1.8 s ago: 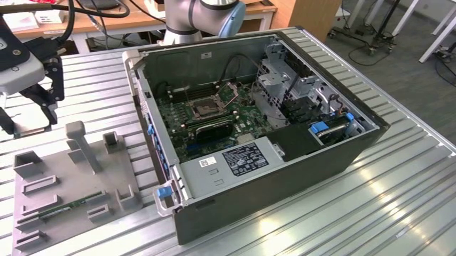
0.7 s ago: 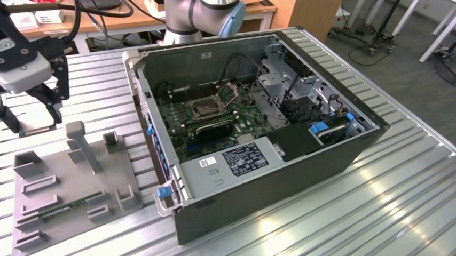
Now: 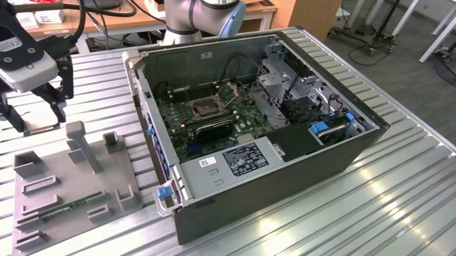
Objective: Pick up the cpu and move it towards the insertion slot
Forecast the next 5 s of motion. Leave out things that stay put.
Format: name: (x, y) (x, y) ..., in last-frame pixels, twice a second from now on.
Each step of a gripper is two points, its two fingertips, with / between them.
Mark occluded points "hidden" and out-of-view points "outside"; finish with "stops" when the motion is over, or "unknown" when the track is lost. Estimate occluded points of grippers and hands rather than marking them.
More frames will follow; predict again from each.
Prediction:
square silver CPU: (39, 122) (43, 121) (47, 120) (50, 119) (54, 118) (57, 117) (60, 117) (61, 116) (62, 116) (65, 115) (71, 114)
gripper: (106, 158)/(77, 166) (109, 157)/(80, 165) (112, 156)/(83, 164) (115, 155)/(86, 164) (118, 155)/(89, 163) (121, 154)/(92, 162) (123, 153)/(95, 161) (124, 153)/(96, 161) (124, 153)/(96, 161) (126, 152)/(98, 160) (130, 151)/(102, 159)

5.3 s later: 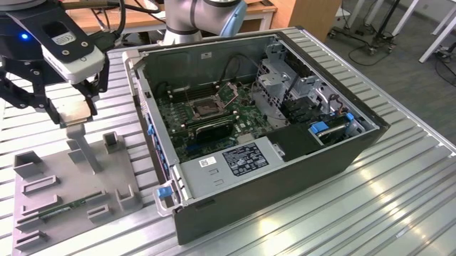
square silver CPU: (74, 113) (82, 111) (89, 110) (94, 108) (100, 107) (106, 106) (114, 104) (120, 103) (126, 102) (133, 100) (141, 98)
gripper: (133, 150)/(106, 158) (138, 149)/(112, 157) (144, 147)/(118, 155) (150, 146)/(124, 153) (155, 145)/(129, 152) (160, 143)/(135, 150) (165, 142)/(140, 149) (170, 140)/(146, 147) (175, 139)/(151, 146) (180, 137)/(157, 144) (187, 136)/(164, 142)

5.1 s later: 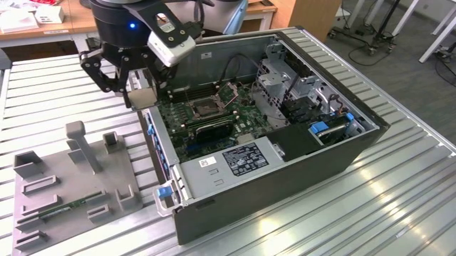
square silver CPU: (142, 98) (150, 96) (158, 95) (165, 93) (170, 92) (173, 91) (175, 91) (175, 91) (175, 91) (179, 90) (184, 89)
gripper: (188, 135)/(166, 142) (195, 134)/(173, 140) (201, 132)/(180, 138) (207, 130)/(186, 136) (212, 129)/(191, 135) (215, 128)/(194, 134) (215, 128)/(194, 134) (215, 128)/(194, 134) (216, 128)/(195, 134) (218, 127)/(198, 133) (222, 126)/(202, 132)

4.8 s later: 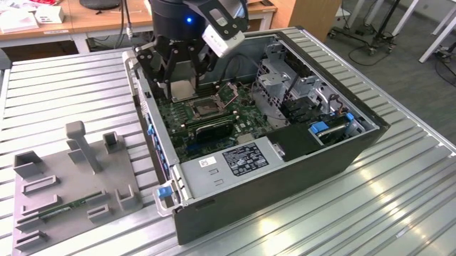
square silver CPU: (182, 90) (188, 88) (194, 87) (201, 86) (207, 84) (213, 83) (219, 83) (224, 82) stops
gripper: (221, 126)/(201, 132) (225, 125)/(205, 131) (230, 124)/(211, 130) (236, 122)/(217, 128) (241, 121)/(223, 126) (246, 120)/(228, 125) (252, 118)/(233, 123) (256, 117)/(238, 122) stops

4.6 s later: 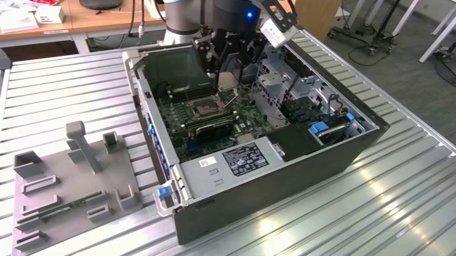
square silver CPU: (227, 81) (225, 79) (223, 77) (222, 75) (219, 73) (217, 71) (214, 69) (212, 69) stops
gripper: (258, 116)/(240, 121) (257, 115)/(240, 120) (255, 113)/(238, 118) (252, 110)/(235, 115) (250, 108)/(233, 112) (247, 105)/(230, 110) (245, 103)/(228, 107) (243, 102)/(226, 106) stops

